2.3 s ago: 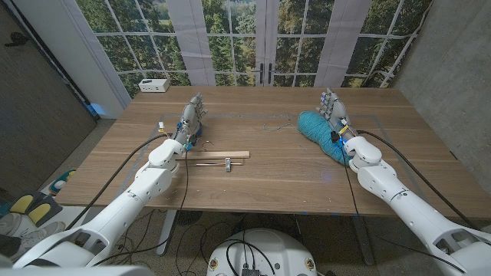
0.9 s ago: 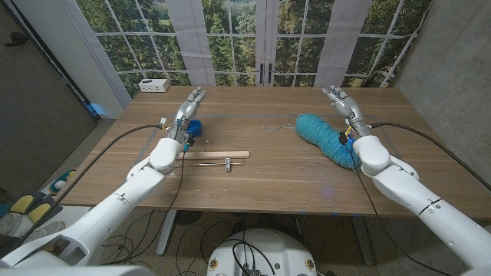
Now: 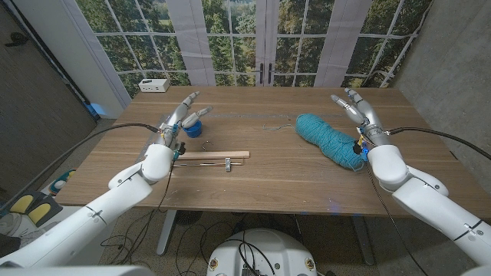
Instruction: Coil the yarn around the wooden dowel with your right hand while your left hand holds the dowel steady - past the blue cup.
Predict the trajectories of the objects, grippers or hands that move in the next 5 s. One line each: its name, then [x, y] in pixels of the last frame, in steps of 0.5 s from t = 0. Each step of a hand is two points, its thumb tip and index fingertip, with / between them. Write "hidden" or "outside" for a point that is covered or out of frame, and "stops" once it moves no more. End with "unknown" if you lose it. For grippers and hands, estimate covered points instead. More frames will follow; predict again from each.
wooden clip hanger: [208, 157] [208, 157] [208, 157] [208, 157] [208, 157] [208, 157] [208, 157] [208, 157] [208, 157] [207, 151] [206, 147]
left robot hand: [212, 108]/[199, 92] [210, 118]/[196, 98] [207, 128]/[194, 106] [202, 137]/[193, 115] [197, 145]/[191, 124] [193, 154]/[188, 132] [190, 159]/[187, 139] [189, 161]/[186, 144] [188, 161]/[186, 148] [187, 159]/[188, 146] [187, 155]/[188, 143]
right robot hand: [331, 96]/[345, 89] [339, 100]/[356, 92] [341, 103]/[361, 94] [343, 103]/[363, 94] [344, 103]/[365, 93] [343, 102]/[363, 92] [341, 102]/[362, 91] [339, 102]/[360, 91] [338, 102]/[358, 92] [340, 103]/[360, 94] [343, 103]/[361, 94]

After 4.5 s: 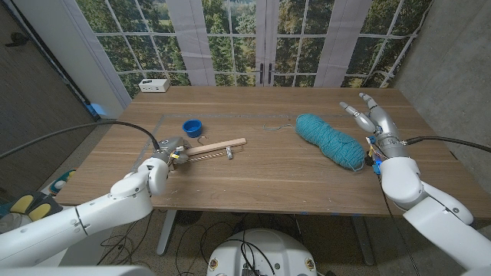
wooden clip hanger: [207, 151] [206, 147] [206, 145] [208, 139] [213, 130] [215, 124] [216, 120] [218, 113] [219, 110] [219, 107] [219, 106]
left robot hand: [187, 159]/[188, 146] [187, 155]/[188, 143] [187, 155]/[187, 142] [188, 149]/[189, 136] [189, 137]/[193, 125] [189, 129]/[194, 118] [190, 123]/[193, 112] [193, 119]/[196, 108] [196, 114]/[199, 103] stops
right robot hand: [340, 103]/[360, 94] [343, 103]/[361, 94] [346, 104]/[365, 95] [351, 105]/[371, 96] [361, 107]/[383, 99] [370, 112]/[394, 104] [364, 123]/[393, 114] [353, 133]/[378, 120] [344, 136]/[371, 121] [334, 141]/[363, 126] [327, 146]/[354, 126]

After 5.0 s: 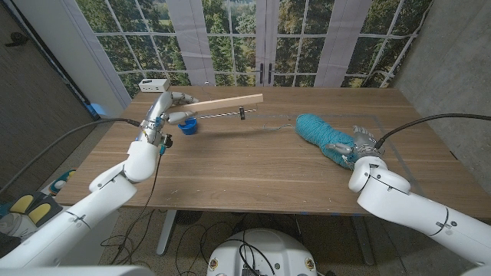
wooden clip hanger: [219, 106] [218, 107] [217, 107] [217, 108] [218, 107] [220, 107] [224, 106] stops
teal yarn skein: [329, 141] [329, 139] [327, 139] [326, 131] [321, 111] [313, 91] [301, 79] [289, 72] [276, 71] [262, 75] [253, 81]
right robot hand: [327, 146]/[354, 126] [323, 153]/[346, 135] [325, 154]/[341, 136] [323, 147]/[340, 130] [319, 131]/[337, 116] [311, 115]/[330, 100] [300, 103]/[319, 87] [288, 93]/[309, 76] [278, 91]/[298, 73] [266, 95]/[288, 75] [260, 101]/[280, 79]

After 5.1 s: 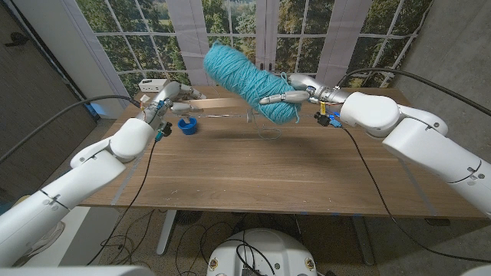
wooden clip hanger: [226, 105] [228, 100] [230, 92] [235, 85] [239, 81] [239, 77] [238, 68] [240, 69] [241, 74] [240, 81] [240, 87]
teal yarn skein: [252, 83] [249, 88] [253, 101] [262, 115] [270, 123] [274, 127] [274, 136] [275, 136] [278, 129] [282, 113] [283, 96]
left robot hand: [197, 108]/[205, 97] [197, 105]/[205, 94] [199, 97]/[204, 84] [206, 89]/[211, 78] [210, 87]/[216, 74] [213, 84]/[217, 71] [210, 79]/[215, 64] [212, 79]/[217, 64] [214, 84]/[218, 69] [213, 89]/[218, 75] [211, 94]/[217, 81]
right robot hand: [259, 102]/[279, 81] [260, 107]/[278, 86] [265, 117]/[280, 95] [272, 128]/[285, 105] [276, 135]/[290, 111] [278, 139]/[291, 115] [277, 144]/[289, 123] [277, 144]/[290, 123] [280, 136]/[294, 116] [281, 120]/[297, 103] [281, 105]/[298, 89]

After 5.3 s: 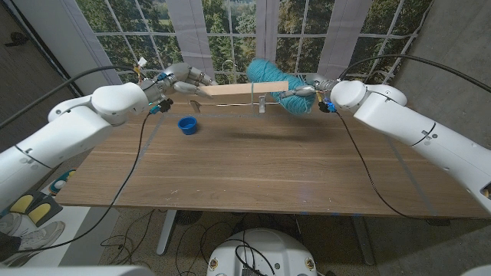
wooden clip hanger: [239, 91] [237, 97] [234, 102] [232, 102] [230, 100] [230, 90] [232, 79] [236, 71] [240, 66] [243, 64] [246, 62]
teal yarn skein: [281, 86] [272, 75] [263, 62] [262, 53] [264, 49] [274, 58] [277, 81] [279, 105] [282, 115] [288, 120] [293, 124]
left robot hand: [211, 97]/[216, 84] [211, 102]/[216, 90] [209, 106]/[215, 95] [207, 106]/[213, 95] [206, 104]/[211, 93] [207, 97]/[211, 85] [209, 88]/[212, 76] [213, 81]/[216, 67] [216, 76]/[219, 63] [218, 74]/[221, 60] [221, 72]/[224, 58]
right robot hand: [280, 96]/[298, 80] [272, 86]/[289, 67] [264, 74]/[282, 52] [263, 66]/[281, 41] [265, 61]/[284, 35] [275, 71]/[294, 44] [280, 95]/[299, 67] [282, 118]/[299, 91] [285, 127]/[301, 102] [289, 128]/[305, 107] [294, 129]/[308, 112]

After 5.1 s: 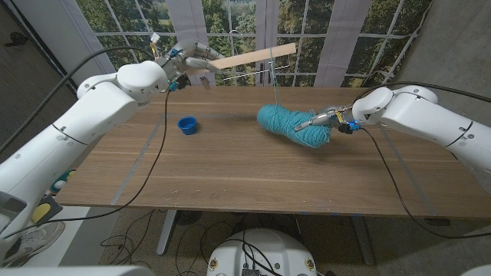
wooden clip hanger: [246, 61] [245, 63] [249, 71] [246, 81] [243, 91] [242, 95] [242, 97] [241, 93] [241, 85] [243, 77] [245, 71]
teal yarn skein: [294, 125] [294, 123] [291, 113] [289, 86] [288, 57] [293, 32] [295, 20] [278, 23] [270, 37] [273, 63] [275, 87]
left robot hand: [221, 72]/[225, 57] [219, 74]/[223, 60] [220, 80]/[226, 67] [217, 89]/[224, 76] [215, 97]/[221, 84] [214, 102]/[220, 88] [215, 103]/[221, 90] [215, 100]/[220, 88] [216, 94]/[220, 82] [218, 87]/[221, 74] [219, 81]/[222, 68]
right robot hand: [295, 130]/[309, 113] [294, 126]/[309, 110] [290, 116]/[307, 100] [287, 93]/[307, 79] [286, 71]/[309, 57] [289, 49]/[317, 34] [289, 36]/[319, 20] [277, 47]/[309, 23] [276, 67]/[304, 39] [279, 89]/[304, 62] [281, 107]/[303, 81]

